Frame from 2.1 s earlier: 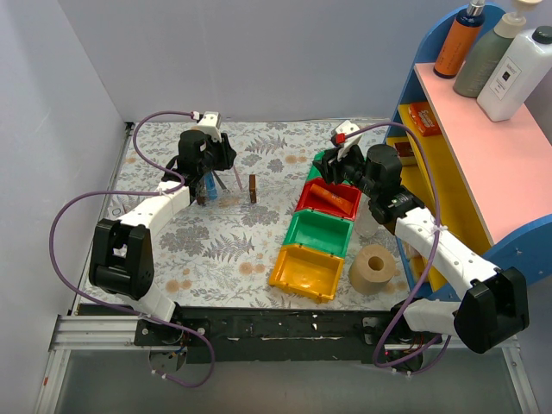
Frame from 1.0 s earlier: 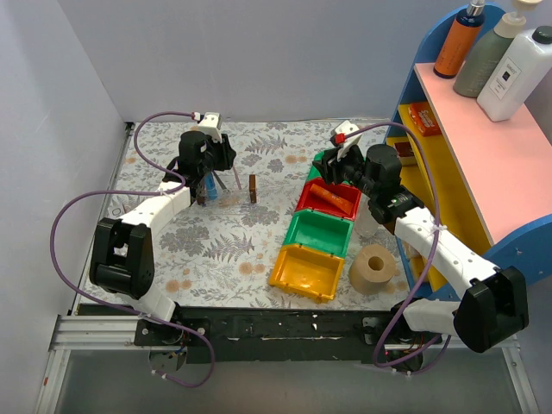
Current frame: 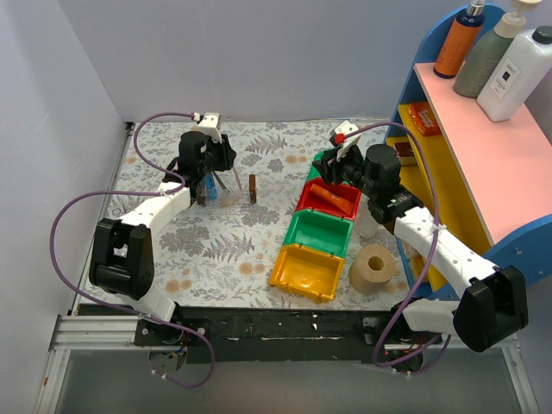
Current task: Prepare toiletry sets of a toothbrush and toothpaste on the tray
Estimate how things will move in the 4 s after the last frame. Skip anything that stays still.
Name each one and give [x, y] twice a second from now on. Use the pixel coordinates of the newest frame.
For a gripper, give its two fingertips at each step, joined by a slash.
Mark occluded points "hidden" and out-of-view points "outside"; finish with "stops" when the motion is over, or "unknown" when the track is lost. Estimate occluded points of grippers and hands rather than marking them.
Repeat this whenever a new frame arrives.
robot's left gripper: [229, 152]/[236, 153] [233, 154]/[239, 155] [233, 154]/[240, 155] [227, 157]/[245, 159] [222, 156]/[249, 159] [220, 150]/[248, 154] [207, 141]/[235, 141] [151, 144]/[178, 134] [119, 144]/[152, 132]
robot's right gripper: [313, 161]/[324, 152] [312, 162]/[323, 154] [312, 163]/[323, 154] [311, 164]/[323, 155] [311, 164]/[323, 155] [310, 165]/[322, 155] [319, 160]/[332, 152] [332, 158]/[346, 153] [346, 147]/[362, 141]

